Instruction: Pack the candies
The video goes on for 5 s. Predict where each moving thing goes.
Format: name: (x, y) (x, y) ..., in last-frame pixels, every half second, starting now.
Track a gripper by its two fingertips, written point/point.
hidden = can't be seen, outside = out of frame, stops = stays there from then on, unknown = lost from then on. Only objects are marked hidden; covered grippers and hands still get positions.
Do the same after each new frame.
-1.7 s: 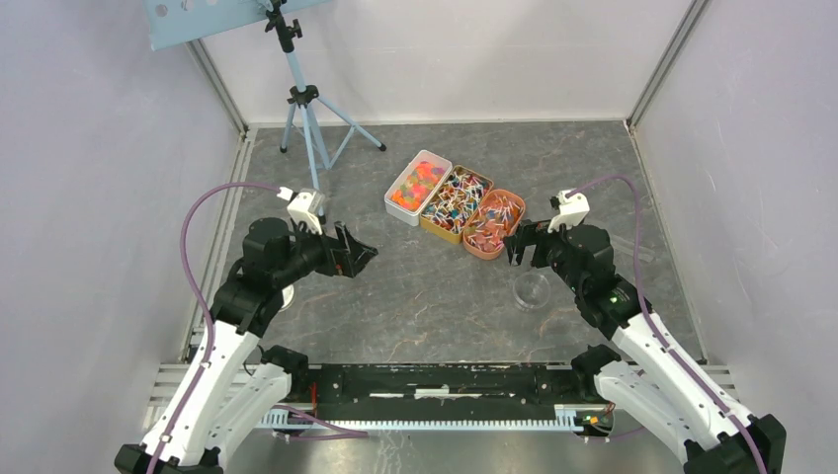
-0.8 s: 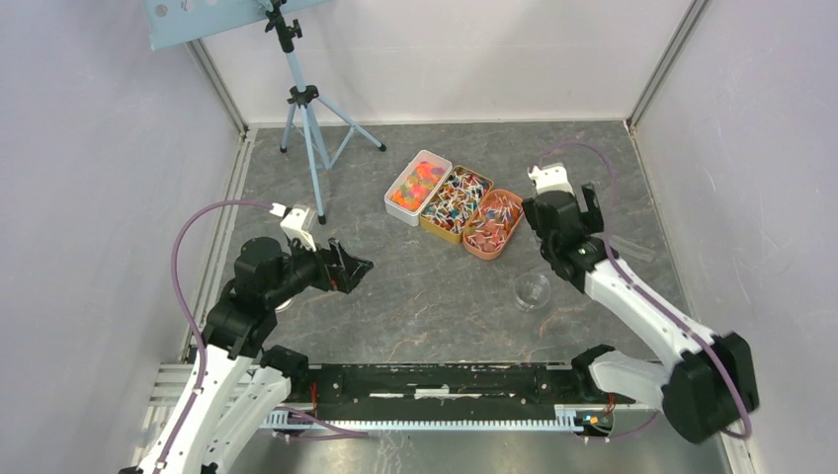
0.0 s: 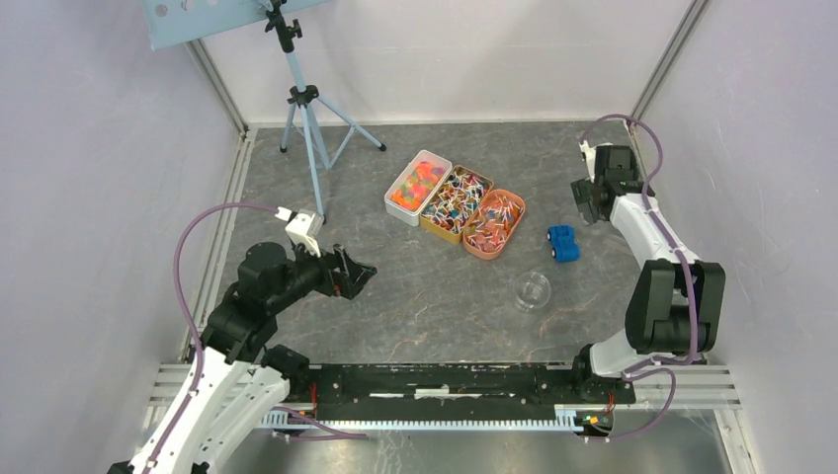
clear plastic scoop: (614, 242) (614, 242) (614, 242) (614, 242) (614, 242) (611, 231) (570, 211) (513, 223) (477, 246) (467, 247) (465, 245)
robot's left gripper: (346, 258)/(375, 268) (352, 263)/(381, 272) (345, 261)/(376, 269) (345, 261)/(375, 269) (343, 259)/(373, 268) (342, 259)/(373, 268) (347, 257)/(377, 267) (364, 242)/(390, 254) (404, 226)/(419, 233) (438, 242)/(452, 250) (444, 253)/(458, 257)
robot's right gripper: (599, 218)/(638, 208) (595, 241)/(628, 224) (591, 242)/(622, 225) (588, 231)/(617, 217) (590, 224)/(614, 215) (598, 213)/(622, 207) (572, 183)/(596, 177) (508, 201)/(524, 196) (494, 226)/(494, 218) (481, 223)/(480, 223) (480, 220)/(479, 221)

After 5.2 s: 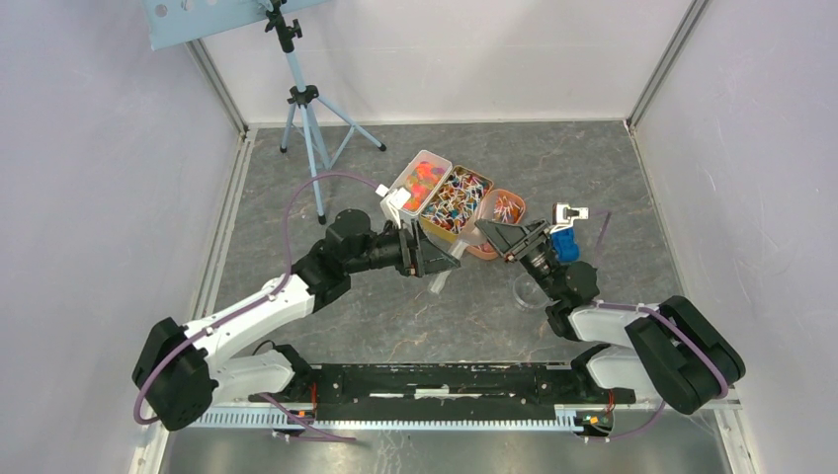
clear plastic scoop: (465, 245) (461, 245) (430, 234) (412, 240) (409, 252) (408, 263) (410, 265) (411, 261) (412, 256) (413, 259) (414, 264)
robot's left gripper: (446, 260)/(459, 263) (450, 263)/(453, 263) (415, 250)/(421, 253) (388, 264)/(394, 268) (384, 273)/(390, 278) (384, 278)/(389, 284) (358, 257)/(384, 287) (360, 254)/(384, 285) (381, 260)/(387, 269) (381, 264)/(388, 273) (374, 254)/(392, 279)
robot's right gripper: (479, 219)/(478, 220) (477, 220)/(476, 221) (471, 199)/(480, 198) (455, 203)/(471, 203) (439, 223)/(453, 221) (438, 234)/(439, 234) (440, 234)/(440, 234) (446, 232)/(446, 232) (449, 234)/(449, 234) (450, 241)/(449, 241) (449, 244)/(449, 244)

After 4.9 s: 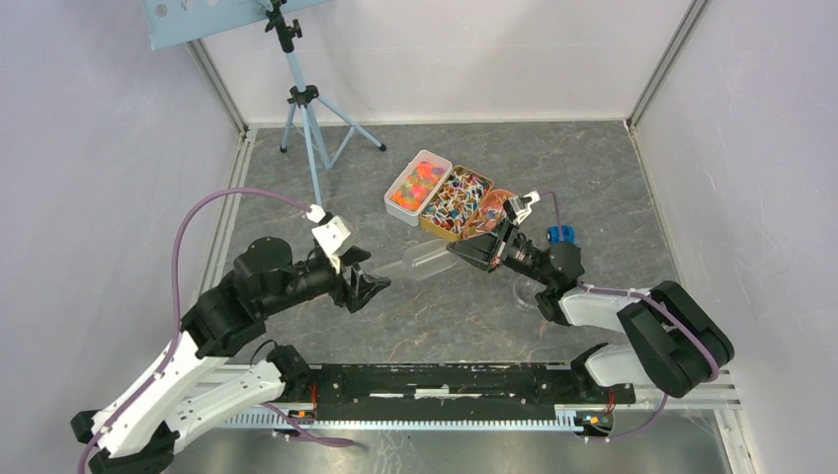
clear plastic scoop: (414, 264) (414, 263) (404, 252) (384, 244) (369, 244) (365, 244) (364, 244) (364, 244) (368, 244) (392, 232) (440, 232)
clear round jar: (532, 289) (532, 289) (532, 289) (532, 289) (532, 289) (531, 290) (510, 289) (467, 292) (448, 288) stops
robot's left gripper: (373, 254)/(391, 279) (378, 258)/(393, 279) (382, 261)/(389, 270) (360, 252)/(369, 259) (344, 256)/(354, 261) (341, 255)/(351, 261) (341, 255)/(351, 261) (340, 255)/(350, 261) (343, 257)/(353, 263) (369, 247)/(378, 253) (422, 239)/(431, 243)
robot's right gripper: (449, 244)/(449, 244) (449, 245)/(449, 245) (451, 244)/(450, 250) (488, 212)/(522, 212) (535, 260)/(554, 256) (542, 275)/(556, 271) (528, 279)/(530, 278) (484, 283)/(486, 282) (448, 273)/(474, 267) (467, 244)/(502, 233) (498, 241)/(537, 228)

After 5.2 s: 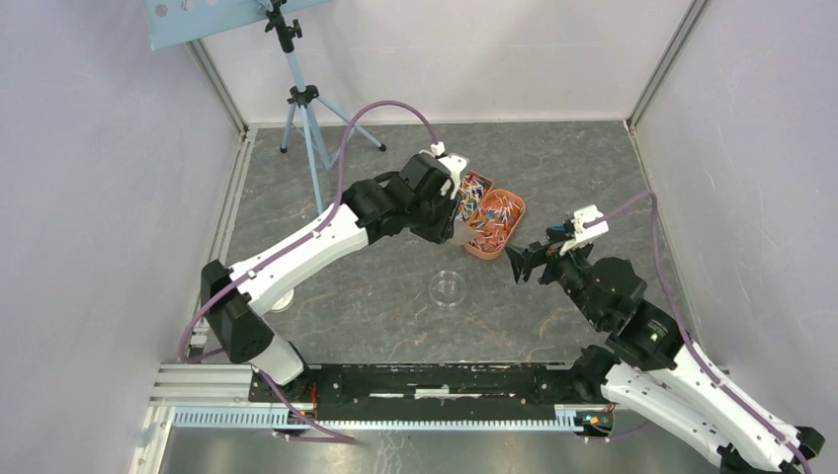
clear plastic scoop: (462, 232) (469, 234) (473, 233) (475, 232) (477, 232) (480, 231) (482, 229) (478, 229) stops
robot's left gripper: (441, 229)/(451, 234) (448, 229)/(457, 234) (451, 230)/(460, 235) (454, 229)/(463, 234) (456, 229)/(465, 234) (456, 229)/(465, 233) (458, 229)/(467, 234) (458, 234)/(466, 238) stops
robot's right gripper: (508, 244)/(547, 230) (529, 246)/(570, 235) (527, 247)/(568, 237) (525, 250)/(565, 240) (525, 251)/(565, 240) (524, 252)/(564, 241) stops

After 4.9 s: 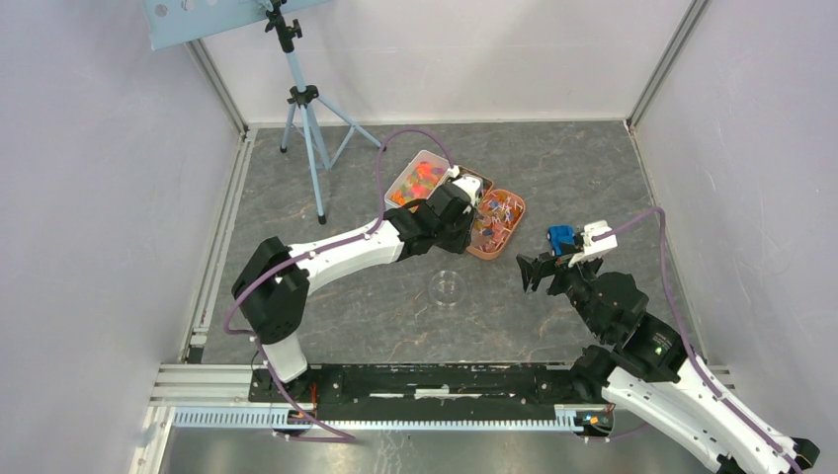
clear plastic scoop: (474, 229) (474, 231) (474, 233) (473, 234) (470, 234) (461, 224) (443, 213) (423, 213) (398, 240) (408, 285) (414, 290)
blue and yellow lollipops: (496, 220) (496, 220) (496, 220) (496, 220) (494, 220) (485, 209) (468, 192) (429, 214) (404, 246) (414, 283) (423, 288)
robot's left gripper: (459, 237)/(468, 241) (460, 238)/(468, 242) (457, 240)/(466, 244) (455, 242)/(463, 245) (451, 241)/(459, 244) (442, 234)/(450, 239) (423, 225)/(432, 230) (396, 231)/(405, 236) (369, 259)/(377, 265) (382, 288)/(390, 293) (387, 294)/(394, 299)
robot's right gripper: (519, 255)/(559, 244) (519, 253)/(558, 242) (514, 256)/(553, 245) (512, 254)/(550, 243) (509, 254)/(547, 243) (506, 253)/(544, 242) stops

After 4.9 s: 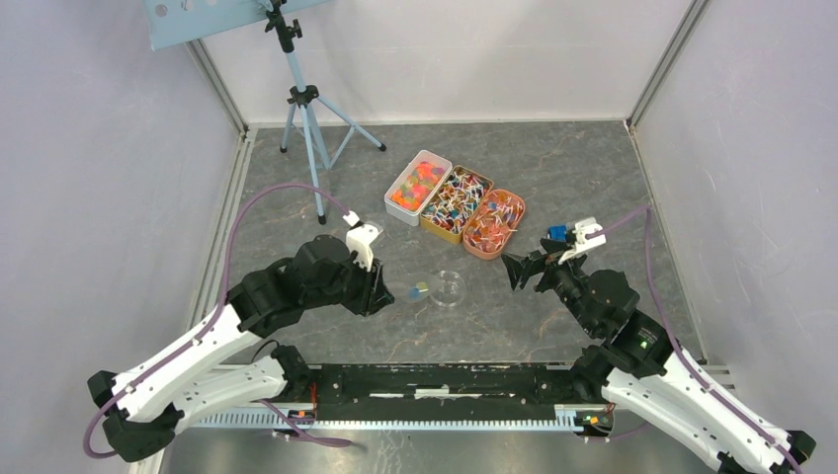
clear plastic scoop: (411, 291) (425, 287) (426, 286) (440, 235) (455, 232) (469, 234) (478, 232) (482, 230) (479, 229) stops
blue and yellow lollipops: (418, 289) (447, 280) (448, 292) stops
robot's left gripper: (385, 293)/(393, 298) (393, 290)/(401, 295) (394, 289)/(402, 293) (416, 238)/(426, 242) (452, 224)/(461, 229) (459, 229)/(468, 234) (462, 232)/(470, 237) (460, 243)/(468, 247) (459, 244)/(467, 249) (454, 246)/(462, 251) (452, 241)/(460, 246)

